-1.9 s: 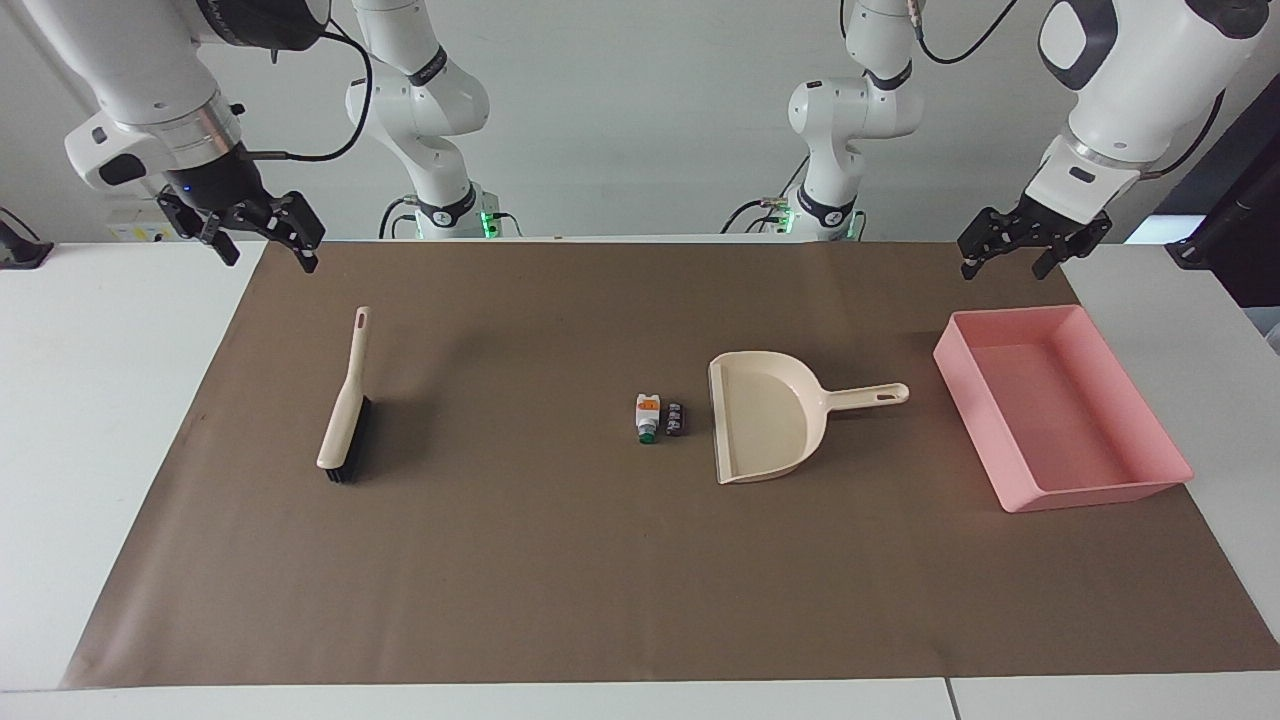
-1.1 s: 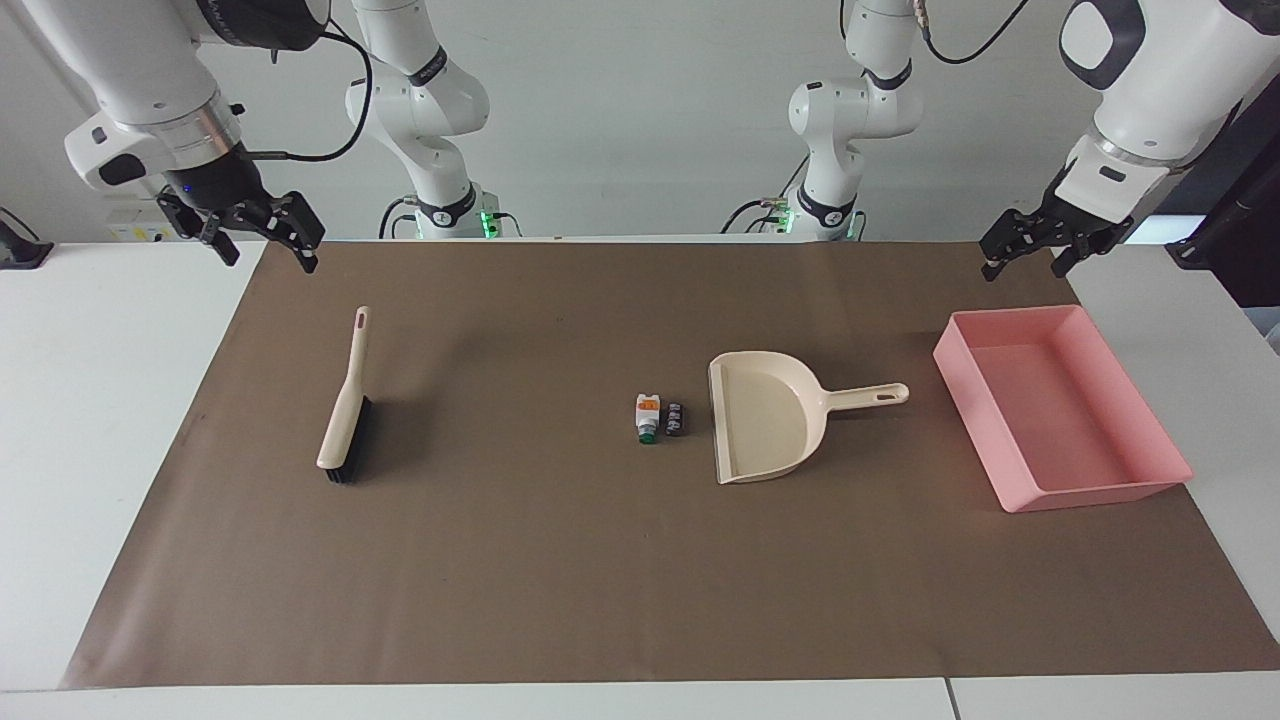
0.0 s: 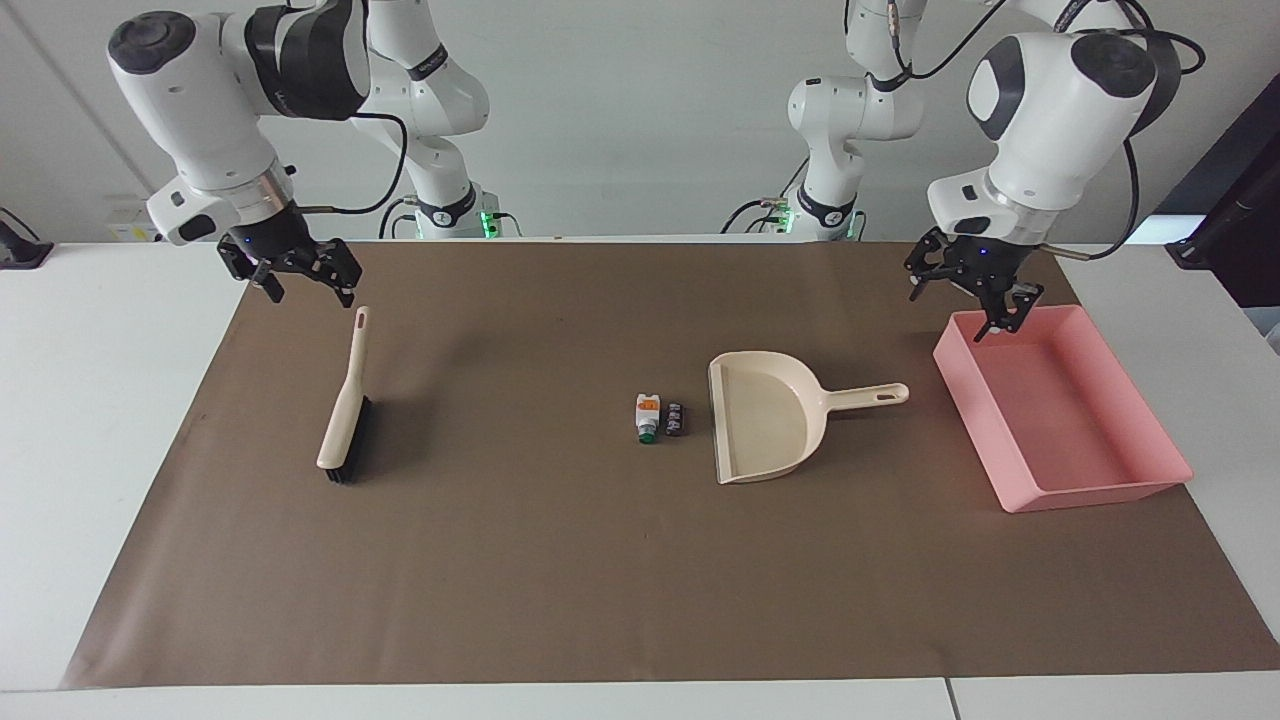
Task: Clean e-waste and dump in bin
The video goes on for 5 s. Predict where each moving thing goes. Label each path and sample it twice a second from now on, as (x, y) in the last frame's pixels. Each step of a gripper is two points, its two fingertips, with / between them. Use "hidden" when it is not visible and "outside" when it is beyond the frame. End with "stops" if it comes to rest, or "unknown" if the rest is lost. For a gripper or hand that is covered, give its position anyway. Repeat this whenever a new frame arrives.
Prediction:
beige hand brush: (348, 406) (348, 406) (348, 406) (348, 406) (348, 406) (355, 406) (426, 404) (534, 392) (604, 401) (661, 400) (715, 385)
green-capped push-button switch: (648, 418) (648, 418) (648, 418) (648, 418) (648, 418) (648, 418) (648, 418) (648, 418) (648, 418) (681, 411) (740, 389)
small black electronic component: (674, 418) (674, 418) (674, 418) (674, 418) (674, 418) (674, 418) (674, 418) (674, 418) (674, 418) (700, 422) (760, 430)
robot's left gripper: (925, 296)/(986, 331) (891, 335)/(921, 381) (858, 371)/(879, 413) (842, 384)/(863, 423) (847, 398)/(855, 414) (856, 393)/(863, 410) (842, 389)/(848, 406) stops
robot's right gripper: (279, 298)/(345, 303) (323, 345)/(380, 350) (321, 358)/(375, 362) (330, 356)/(383, 359) (339, 359)/(379, 359) (356, 357)/(371, 358) (406, 352)/(422, 352) (526, 339)/(541, 338) (593, 350)/(607, 350) (629, 357)/(642, 356) (707, 339)/(721, 335)

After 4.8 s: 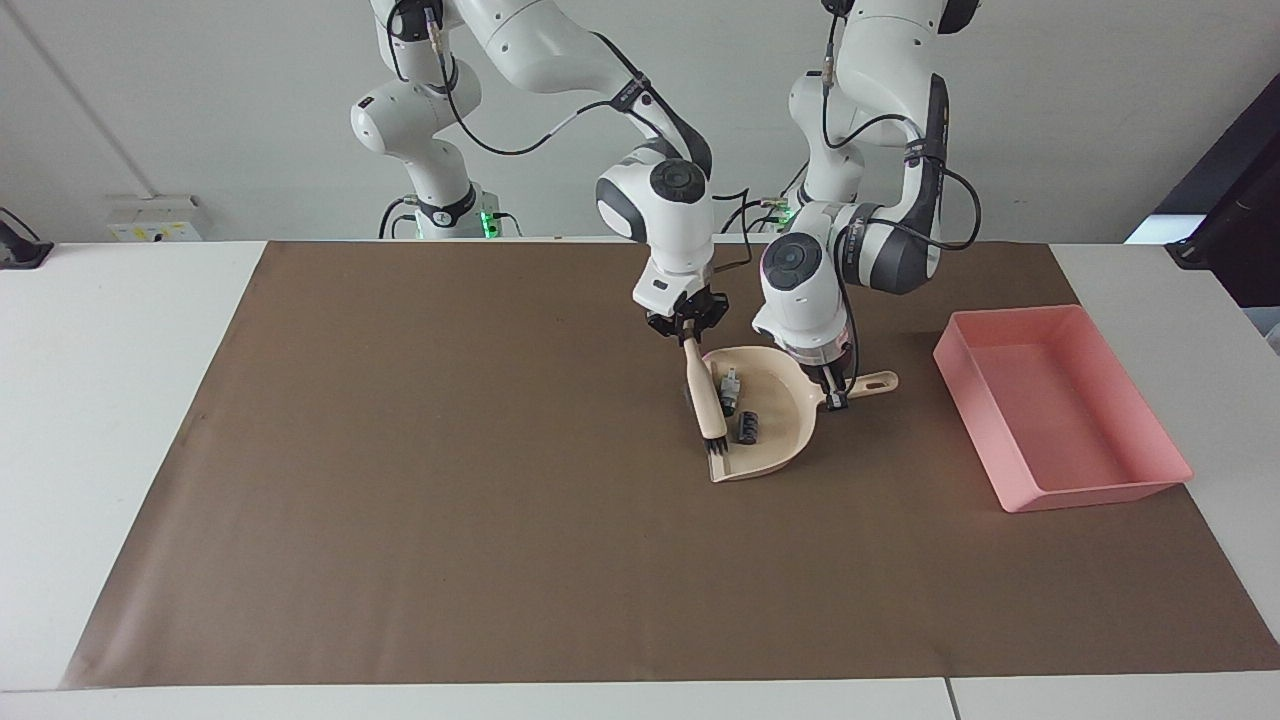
beige hand brush: (704, 388) (739, 377) (706, 357) (589, 366) (389, 405) (325, 408) (324, 409) (330, 410) stops
beige dustpan: (766, 410) (770, 412) (776, 416) (807, 411) (904, 389) (1032, 364) (1102, 364) (1107, 381) (1101, 381) (1116, 368) (1103, 345)
green-capped push-button switch: (730, 392) (761, 383) (768, 386) (796, 379) (886, 354) (1008, 329) (1079, 329) (1085, 347) (1050, 363) (1007, 380) hidden
small black electronic component: (746, 428) (790, 434) (804, 438) (839, 432) (939, 411) (1071, 385) (1141, 381) hidden hidden hidden (996, 402)
robot's left gripper: (837, 389)/(842, 405) (839, 391)/(844, 407) (841, 396)/(847, 413) (868, 393)/(875, 410) (980, 359)/(991, 377) (1120, 328)/(1136, 345) (1208, 320)/(1224, 337) (1199, 335)/(1213, 353) (1199, 326)/(1213, 344) (1202, 310)/(1217, 328) (1219, 267)/(1237, 284)
robot's right gripper: (683, 345)/(697, 342) (721, 335)/(734, 331) (705, 315)/(718, 310) (586, 305)/(602, 303) (387, 344)/(403, 344) (316, 357)/(332, 356) (332, 360)/(347, 360) (334, 361)/(349, 360) (336, 362)/(351, 362) (324, 363)/(368, 360) (309, 341)/(376, 336)

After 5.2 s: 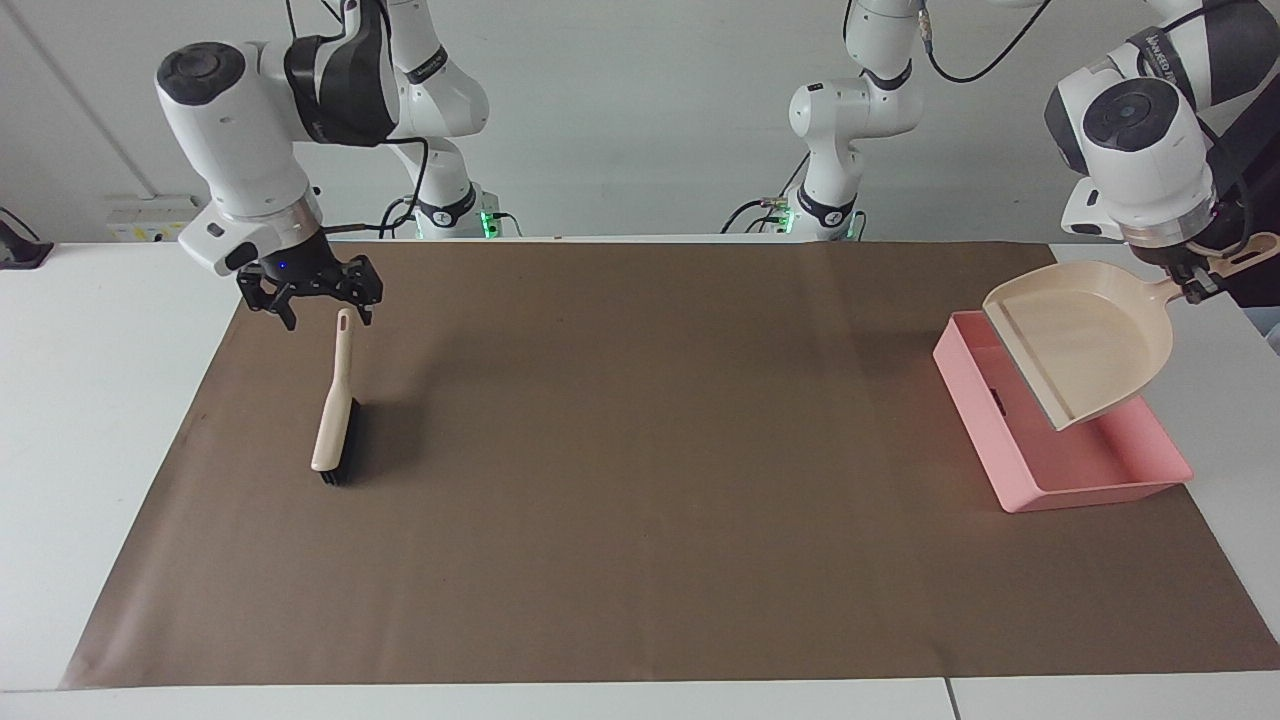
beige dustpan: (1088, 336) (923, 358) (836, 389) (821, 400) stops
robot's left gripper: (1183, 277)/(1199, 294) (1001, 330)/(1008, 348) (908, 369)/(913, 387) (890, 384)/(895, 401) (889, 387)/(893, 403) (892, 374)/(905, 405) (897, 345)/(941, 377) (917, 343)/(976, 355) (974, 324)/(1034, 316) (1012, 271)/(1077, 262) (1011, 276)/(1075, 267)
robot's right gripper: (291, 322)/(362, 318) (240, 238)/(312, 249) (237, 228)/(308, 242) (244, 229)/(316, 242) (243, 241)/(318, 249) stops

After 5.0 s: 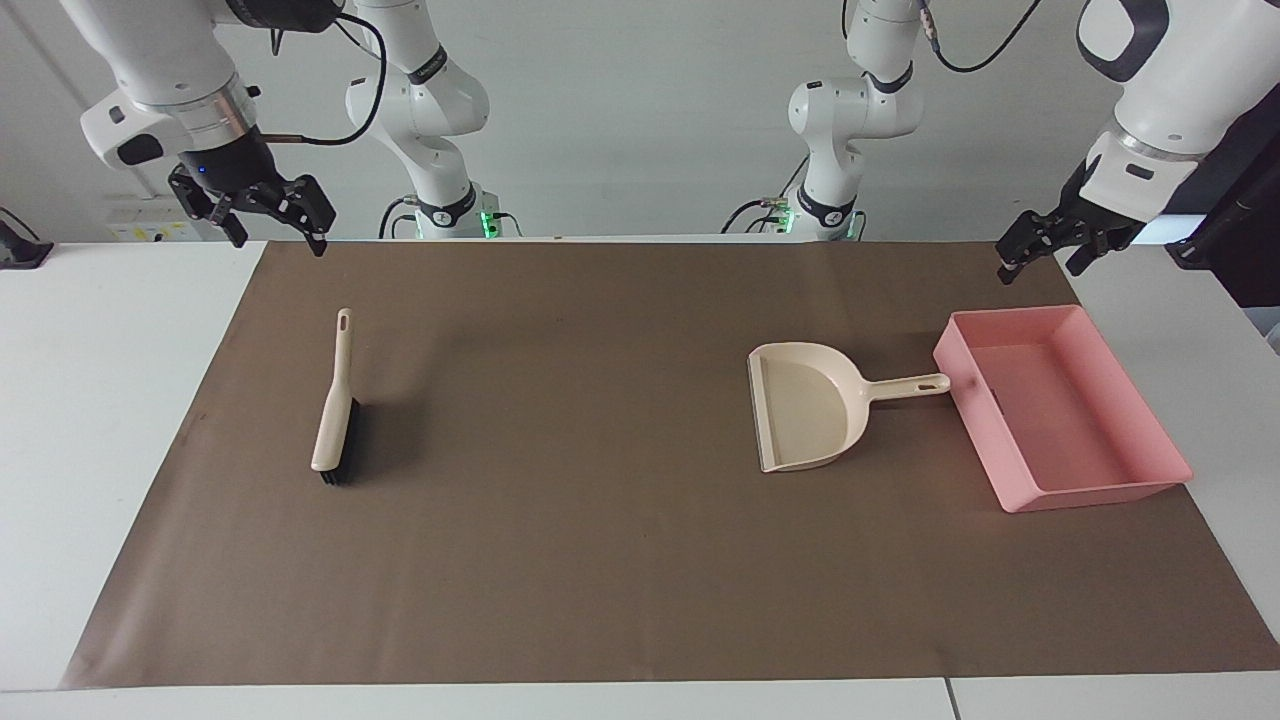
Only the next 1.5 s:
robot's left gripper: (1011, 276)/(1075, 267) (1002, 273)/(1065, 264) (989, 272)/(1053, 265) (985, 271)/(1051, 268)

